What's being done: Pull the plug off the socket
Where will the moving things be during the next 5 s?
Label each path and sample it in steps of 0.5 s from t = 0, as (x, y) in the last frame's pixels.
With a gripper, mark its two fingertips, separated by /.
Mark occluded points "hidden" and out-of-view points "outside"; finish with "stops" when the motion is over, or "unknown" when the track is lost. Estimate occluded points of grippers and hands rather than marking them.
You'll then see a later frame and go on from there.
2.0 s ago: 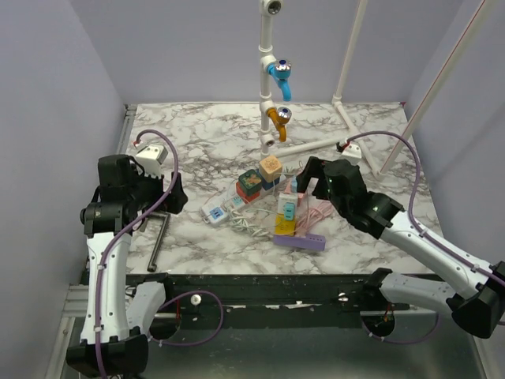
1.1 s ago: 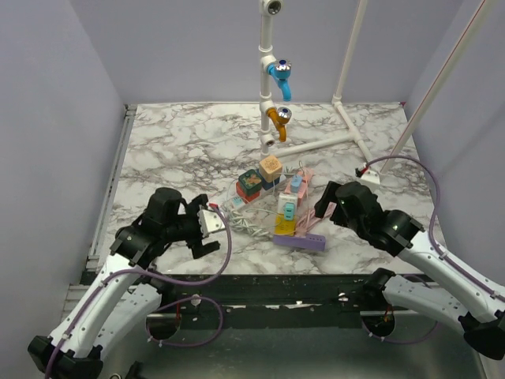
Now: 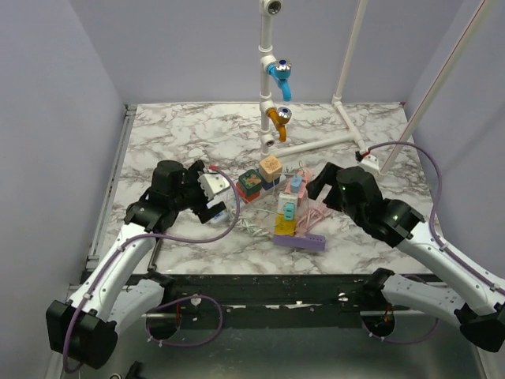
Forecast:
bundled white cord: (249, 226) (249, 226) (249, 226) (249, 226) (249, 226) (249, 226) (249, 224) (252, 230) (256, 242) stops
robot's left gripper: (208, 179)/(222, 206) (183, 182)/(201, 203) (182, 197)/(198, 220) (185, 203)/(199, 229) (186, 203)/(199, 229) (192, 208)/(203, 236) (212, 224)/(213, 257) (214, 213)/(217, 242) (213, 199)/(219, 227) (209, 180)/(219, 209) (210, 177)/(220, 208)
robot's right gripper: (308, 185)/(333, 194) (223, 188)/(246, 181) (217, 213)/(235, 203) (225, 220)/(246, 210) (222, 218)/(241, 208) (228, 214)/(234, 210) (227, 208)/(233, 206) (227, 208)/(233, 206) (230, 236)/(250, 225) (239, 215)/(264, 204) (297, 231)/(323, 239)

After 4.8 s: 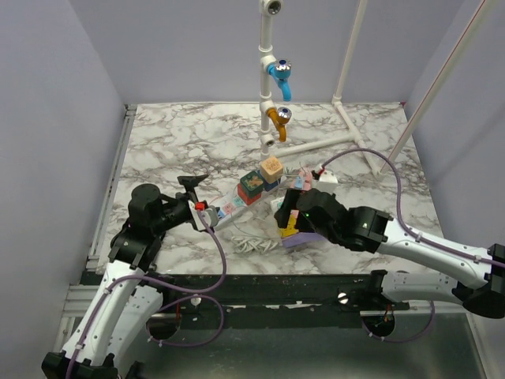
yellow cube socket adapter: (287, 226) (287, 226) (286, 227) (289, 232) (298, 235) hidden (304, 238) stops
white cube socket adapter: (281, 208) (281, 208) (278, 209) (277, 216) (287, 220) hidden (288, 227) (288, 229) hidden hidden hidden
teal plug: (282, 208) (282, 208) (281, 210) (281, 219) (290, 221) hidden (293, 231) (293, 234) hidden hidden hidden
purple power strip: (306, 237) (306, 237) (307, 236) (310, 238) (317, 241) (321, 240) (324, 241) (324, 237) (323, 233) (322, 232) (319, 232)
bundled white cord: (254, 245) (254, 245) (256, 246) (262, 251) (267, 254) (272, 258) (279, 259) (277, 259) (273, 260) (270, 261) (266, 263)
bundled pink cord: hidden (315, 212) (315, 211) (315, 211) (320, 214) (324, 215) (326, 212) (321, 209) (318, 207) stops
robot's left gripper: (209, 176)/(220, 207) (213, 180)/(220, 212) (214, 185)/(219, 216) (249, 201)/(245, 234) (299, 214)/(291, 247) (317, 206)/(309, 239) (311, 219)/(292, 245) (305, 228)/(284, 251) (311, 227)/(292, 250) (303, 230)/(286, 249) (303, 231)/(290, 244)
robot's right gripper: (276, 214)/(304, 217) (304, 228)/(327, 243) (311, 219)/(329, 236) (318, 224)/(324, 232) (326, 226)/(332, 234) (328, 225)/(335, 233) (331, 223)/(339, 230) (328, 220)/(336, 226) (325, 220)/(333, 226) stops

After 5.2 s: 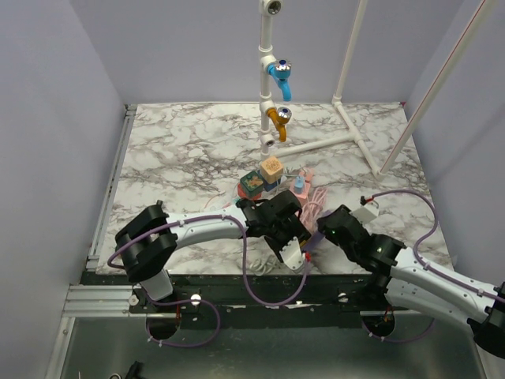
yellow cube socket adapter: (300, 237) (289, 232) (282, 232) (279, 232) (279, 230) (278, 211) (264, 207) (256, 208) (257, 198) stops
white cube socket adapter: hidden hidden hidden hidden hidden hidden (243, 195) (233, 197) (233, 188) stops
teal plug: hidden hidden hidden hidden hidden hidden (242, 202) (229, 206) (226, 201) (225, 200) (222, 200)
purple power strip: (317, 232) (305, 226) (297, 226) (295, 228) (296, 230) (298, 233) (300, 238) stops
bundled white cord: (264, 265) (252, 270) (247, 273) (245, 275) (245, 275) (246, 274) (249, 270) stops
pink socket with blue plug: (299, 191) (291, 183) (288, 182) (287, 183) (287, 185) (287, 188) (289, 190) (289, 191) (289, 191) (289, 191) hidden
bundled pink cord: (313, 208) (301, 204) (296, 204) (295, 204) (295, 206) (298, 209) (300, 213) stops
robot's left gripper: (301, 230)/(287, 243) (287, 222)/(273, 234) (282, 221)/(267, 232) (279, 224)/(263, 235) (278, 221)/(263, 232) (280, 208)/(266, 219) (264, 203)/(253, 218) (259, 201)/(252, 219) (259, 192)/(254, 210) stops
robot's right gripper: (320, 219)/(328, 225) (309, 213)/(316, 219) (302, 213)/(309, 218) (297, 217)/(305, 221) (299, 219)/(307, 224) (301, 220)/(309, 225) (300, 218)/(323, 225) (293, 198)/(314, 190) (263, 210)/(281, 189) (251, 209)/(267, 187) (241, 203)/(253, 182)

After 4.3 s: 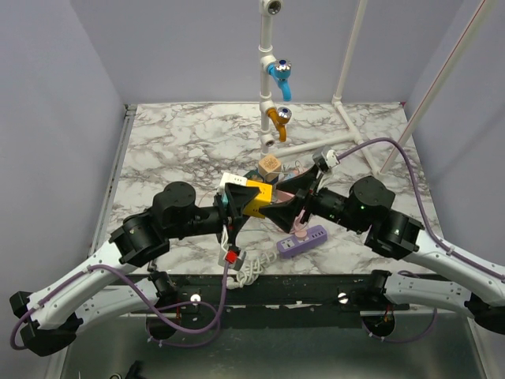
yellow cube socket adapter: (257, 199) (256, 197) (255, 194) (259, 196) (263, 200) (262, 202) (260, 201) (260, 197) (264, 203) (274, 207) (292, 206)
white cube socket adapter: (233, 188) (231, 186) (229, 185) (234, 186) (240, 191) (241, 195) (241, 193) (237, 187) (242, 191) (239, 186) (222, 179)
teal plug: (226, 201) (223, 200) (220, 200) (228, 203) (237, 207) (237, 210) (237, 209) (238, 204) (242, 208) hidden hidden
robot's left gripper: (259, 193)/(254, 210) (259, 191)/(255, 209) (256, 191)/(252, 208) (257, 185)/(252, 211) (244, 182)/(241, 209) (246, 192)/(236, 218) (249, 178)/(243, 207) (246, 180)/(244, 198) (247, 182)/(244, 199) (256, 185)/(250, 200) (230, 171)/(226, 188)
robot's right gripper: (259, 209)/(275, 186) (243, 207)/(258, 183) (240, 202)/(249, 183) (243, 205)/(251, 187) (251, 208)/(260, 191) (250, 209)/(258, 192) (247, 210)/(254, 193) (247, 204)/(255, 186) (250, 209)/(258, 191) (259, 212)/(268, 196) (280, 214)/(290, 198)

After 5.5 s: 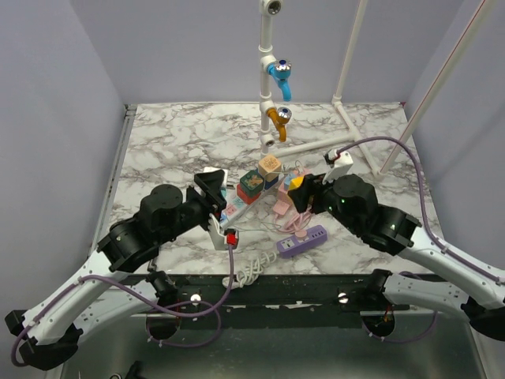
yellow cube socket adapter: (301, 190) (345, 185) (351, 203) (348, 218) stops
white cube socket adapter: (215, 182) (212, 188) (218, 195) (225, 200) (234, 197) (244, 190) (250, 185) (250, 183) (253, 177) (260, 174) (261, 177)
teal plug: (221, 194) (217, 201) (221, 210) (225, 216) (230, 214) (239, 204) (246, 199) (246, 197) (246, 191) stops
robot's left gripper: (223, 174)/(220, 190) (221, 181)/(219, 197) (229, 191)/(225, 207) (235, 196)/(231, 211) (241, 196)/(238, 212) (251, 183)/(249, 202) (258, 178)/(256, 198) (258, 176)/(257, 195) (254, 173)/(253, 204) (241, 177)/(243, 209) (252, 177)/(248, 201)
robot's right gripper: (291, 190)/(310, 185) (344, 168)/(360, 178) (345, 198)/(360, 210) (345, 201)/(364, 217) (324, 173)/(345, 181) (289, 189)/(300, 173) (259, 205)/(266, 183) (244, 205)/(252, 184) (242, 197)/(248, 183) (255, 190)/(265, 177) (254, 192)/(266, 179)

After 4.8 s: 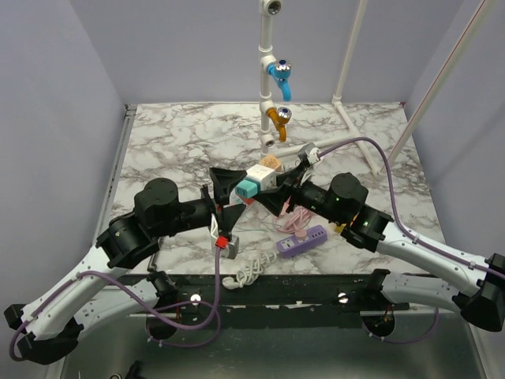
white cube socket adapter: (261, 178) (260, 176) (260, 175) (272, 171) (293, 164) hidden hidden hidden hidden (357, 205) (357, 205)
teal plug: (246, 189) (247, 188) (247, 187) (242, 192) (231, 203) hidden hidden hidden hidden hidden (200, 242)
robot's left gripper: (247, 175)/(246, 206) (253, 178)/(251, 192) (252, 177)/(250, 187) (252, 181)/(251, 191) (235, 192)/(235, 201) (201, 197)/(202, 206) (197, 238)/(198, 246) (200, 242)/(200, 250) (203, 229)/(204, 257) (207, 209)/(211, 239) (220, 210)/(226, 238)
robot's right gripper: (254, 194)/(265, 181) (252, 191)/(265, 178) (252, 189)/(265, 177) (254, 189)/(269, 178) (282, 174)/(300, 169) (338, 175)/(355, 183) (353, 188)/(368, 199) (355, 206)/(369, 218) (354, 205)/(368, 218) (349, 178)/(370, 197) (327, 164)/(352, 178)

